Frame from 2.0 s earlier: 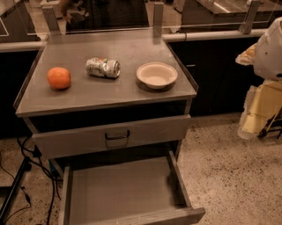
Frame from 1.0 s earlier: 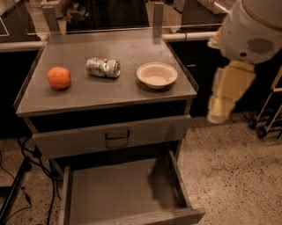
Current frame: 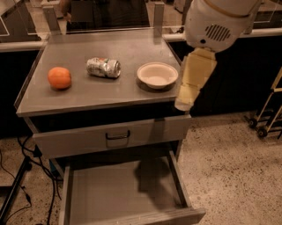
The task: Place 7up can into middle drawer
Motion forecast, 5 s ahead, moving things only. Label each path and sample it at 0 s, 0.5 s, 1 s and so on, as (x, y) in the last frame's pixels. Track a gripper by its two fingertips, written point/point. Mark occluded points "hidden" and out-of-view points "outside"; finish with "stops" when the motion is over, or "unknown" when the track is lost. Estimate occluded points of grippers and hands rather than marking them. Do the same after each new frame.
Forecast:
robot gripper with yellow fingers: (182, 108)/(181, 92) (162, 89)/(163, 74) (155, 81)/(156, 67) (141, 78)/(143, 64) (120, 68)/(124, 54) (118, 65)/(121, 51) (116, 60)/(119, 47) (109, 54)/(112, 42) (102, 53)/(106, 42) (93, 53)/(97, 43) (86, 57)/(91, 47)

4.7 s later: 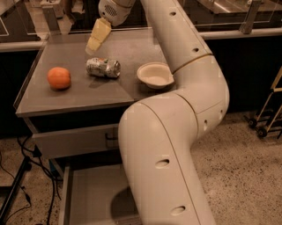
robot gripper with yellow fingers: (89, 53)/(94, 43) (85, 60)/(89, 49) (80, 66)/(85, 54) (84, 71)/(88, 59) (88, 75)/(93, 62) (90, 78)/(95, 65) (91, 79)/(96, 67) (93, 78)/(97, 67) (95, 77)/(97, 68) (95, 76)/(98, 68) (97, 71)/(101, 63)

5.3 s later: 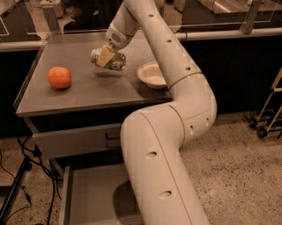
silver 7up can: (108, 60) (114, 55) (119, 51) (115, 56) (116, 50) (114, 59) (111, 73) (115, 78) (125, 91) (130, 105) (130, 114)
robot gripper with yellow fingers: (100, 67)/(104, 59) (105, 62)/(109, 53) (109, 58)/(114, 50) (106, 63)/(110, 54) (106, 58)/(111, 48) (103, 67)/(109, 57) (100, 81)/(106, 71) (104, 85)/(110, 76) (113, 98)/(119, 87) (117, 112)/(124, 102) (117, 121)/(125, 110)

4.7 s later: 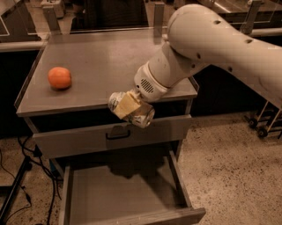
silver 7up can: (131, 110) (130, 116) (129, 124) (129, 133) (129, 141) (125, 159) (124, 169) (122, 174) (120, 181) (119, 186) (118, 191)
robot gripper with yellow fingers: (118, 117)/(126, 106) (117, 123)/(125, 112) (117, 131)/(124, 120) (117, 139)/(124, 129) (117, 147)/(124, 137) (114, 165)/(122, 154) (112, 174)/(121, 164) (111, 179)/(119, 170) (109, 185)/(118, 177) (108, 189)/(118, 181) (107, 194)/(117, 186)

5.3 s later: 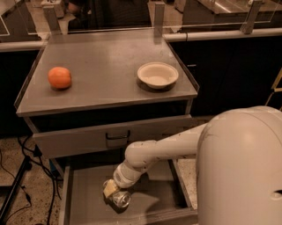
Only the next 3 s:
silver 7up can: (117, 194) (116, 194) (118, 198) (120, 202) (121, 204) stops
robot gripper with yellow fingers: (107, 197)/(117, 189) (106, 198)/(117, 190) (108, 201)/(119, 194) (110, 205)/(121, 198) (111, 207)/(122, 200) stops

